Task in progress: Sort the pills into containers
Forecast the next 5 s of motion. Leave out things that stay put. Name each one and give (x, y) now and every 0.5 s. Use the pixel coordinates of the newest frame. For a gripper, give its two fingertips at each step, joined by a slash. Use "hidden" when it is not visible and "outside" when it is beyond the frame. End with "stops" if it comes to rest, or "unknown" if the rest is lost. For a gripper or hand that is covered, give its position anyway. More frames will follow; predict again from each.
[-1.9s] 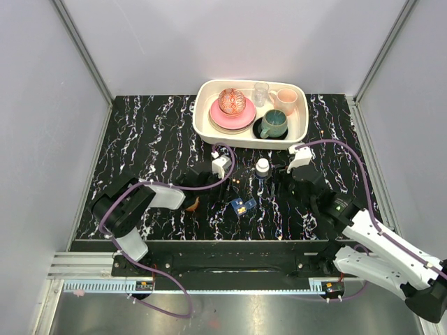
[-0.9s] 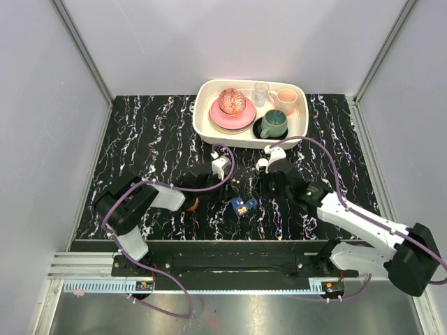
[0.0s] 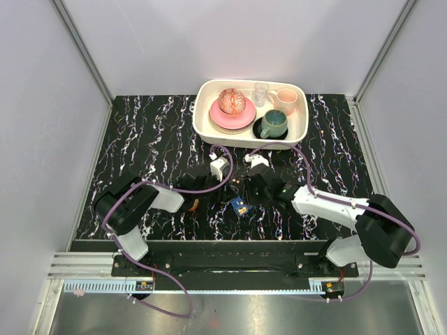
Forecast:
right gripper: (247, 200)/(244, 188) (243, 198)/(239, 187) (240, 198)/(235, 186) (239, 197)/(232, 186) (240, 198)/(233, 187) (242, 202)/(235, 190) (244, 206)/(238, 192) (252, 207)/(248, 195) (259, 207)/(257, 198) (259, 207)/(258, 200) (252, 208)/(252, 201)

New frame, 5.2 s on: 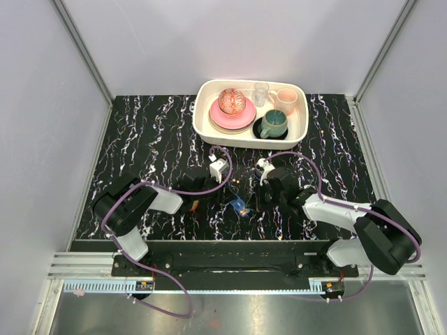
blue pill organizer box: (241, 205) (240, 205) (239, 205) (239, 205) hidden hidden hidden hidden (239, 196) (239, 187) (240, 185)
left gripper: (230, 201)/(236, 196) (230, 201)/(236, 196) (230, 201)/(236, 196) (230, 201)/(236, 196) (230, 201)/(236, 196) (230, 201)/(236, 196) (230, 201)/(236, 196) (228, 199)/(236, 192) (225, 195)/(237, 186) (217, 191)/(231, 176) (220, 193)/(235, 178)
right gripper: (250, 208)/(250, 201) (247, 209)/(248, 202) (245, 211)/(245, 202) (248, 215)/(245, 202) (248, 221)/(242, 204) (245, 225)/(235, 206) (245, 226)/(232, 206) (247, 223)/(236, 203) (250, 220)/(240, 199) (252, 211)/(244, 189) (254, 209)/(246, 186)

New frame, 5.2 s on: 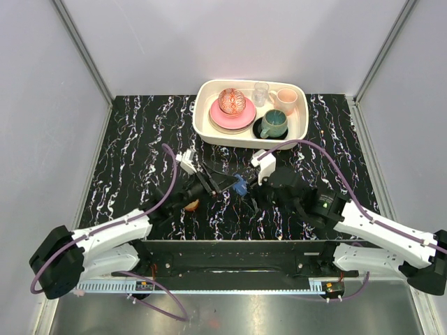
left gripper: (222, 193)/(238, 179) (231, 193)/(246, 181) (233, 191)/(247, 183) (235, 190)/(247, 182) (237, 190)/(248, 182) (241, 188)/(248, 183) (239, 185)/(245, 180) (237, 183)/(242, 177) (235, 180)/(240, 175) stops
right gripper: (256, 209)/(247, 186) (257, 213)/(248, 190) (259, 214)/(248, 189) (259, 214)/(248, 188) (259, 214)/(249, 187) (255, 217)/(247, 191) (268, 211)/(258, 186) (275, 206)/(262, 183) (265, 205)/(251, 185) stops

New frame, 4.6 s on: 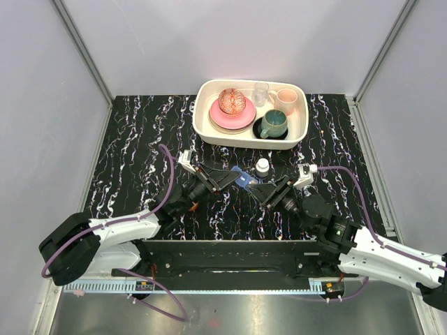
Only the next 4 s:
blue pill organizer box: (244, 179) (244, 178) (242, 182) (233, 203) (235, 219) stops
left gripper: (235, 179)/(240, 173) (235, 178)/(240, 172) (234, 182)/(238, 177) (226, 203)/(231, 198) (230, 216)/(236, 210) (231, 212)/(243, 201) (229, 190)/(238, 176) (223, 194)/(226, 180) (197, 201)/(205, 185)
right gripper: (263, 203)/(249, 185) (263, 204)/(248, 185) (267, 206)/(252, 185) (284, 203)/(275, 179) (287, 205)/(279, 181) (290, 206)/(283, 181) (287, 204)/(280, 181) (286, 210)/(275, 190) (286, 211)/(276, 192)

